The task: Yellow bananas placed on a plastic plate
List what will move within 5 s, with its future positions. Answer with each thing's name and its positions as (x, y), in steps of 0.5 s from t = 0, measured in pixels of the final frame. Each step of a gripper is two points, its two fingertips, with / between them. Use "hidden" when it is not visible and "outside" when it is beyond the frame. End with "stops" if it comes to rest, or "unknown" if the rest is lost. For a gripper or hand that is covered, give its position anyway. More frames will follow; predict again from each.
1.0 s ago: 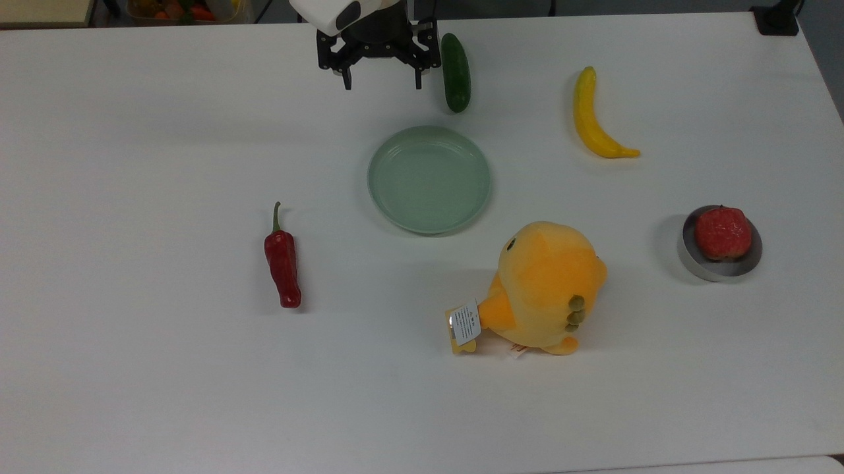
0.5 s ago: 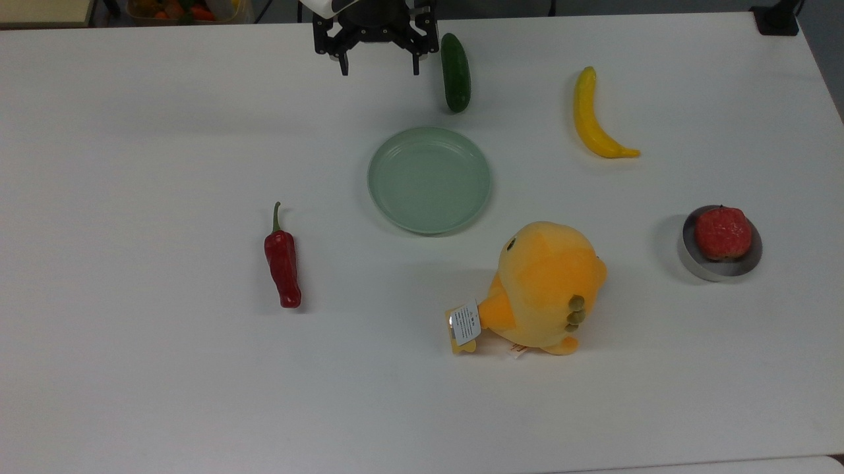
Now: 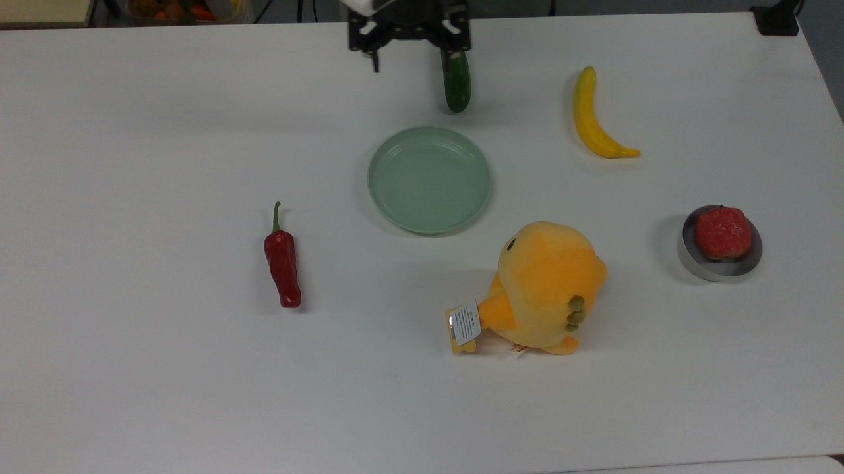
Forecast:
yellow banana: (593, 124) (593, 124) (593, 124) (593, 124) (593, 124) (588, 126) (587, 130) (552, 151) (477, 184) (450, 194) (422, 198)
gripper: (382, 68)/(446, 69) (471, 61)/(532, 59) (530, 75)/(586, 72) (554, 89)/(605, 84) (553, 114)/(603, 111) (567, 120)/(588, 119) (570, 123)/(585, 122) (544, 147)/(560, 147) (460, 173)/(477, 175) (430, 176)/(455, 182) (412, 167)/(467, 180)

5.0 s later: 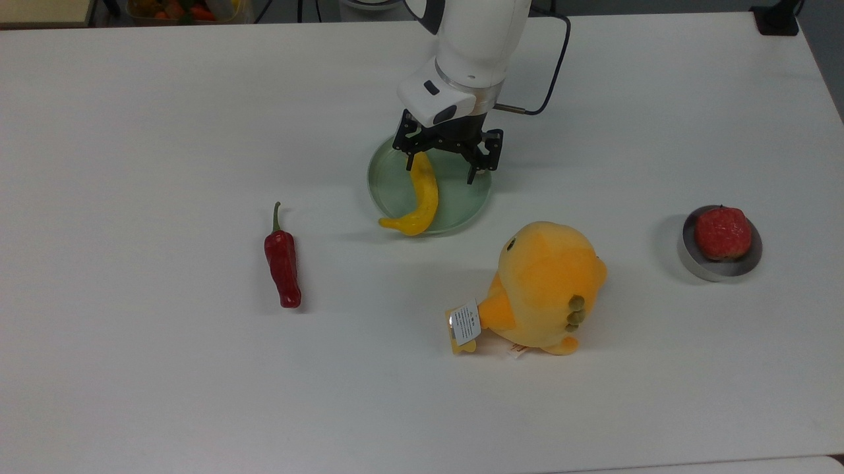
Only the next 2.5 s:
gripper: (412, 167)/(467, 180) (417, 143)/(473, 157) (447, 88)/(507, 95) (434, 69)/(497, 73) (386, 78)/(449, 85) (365, 80)/(428, 87)

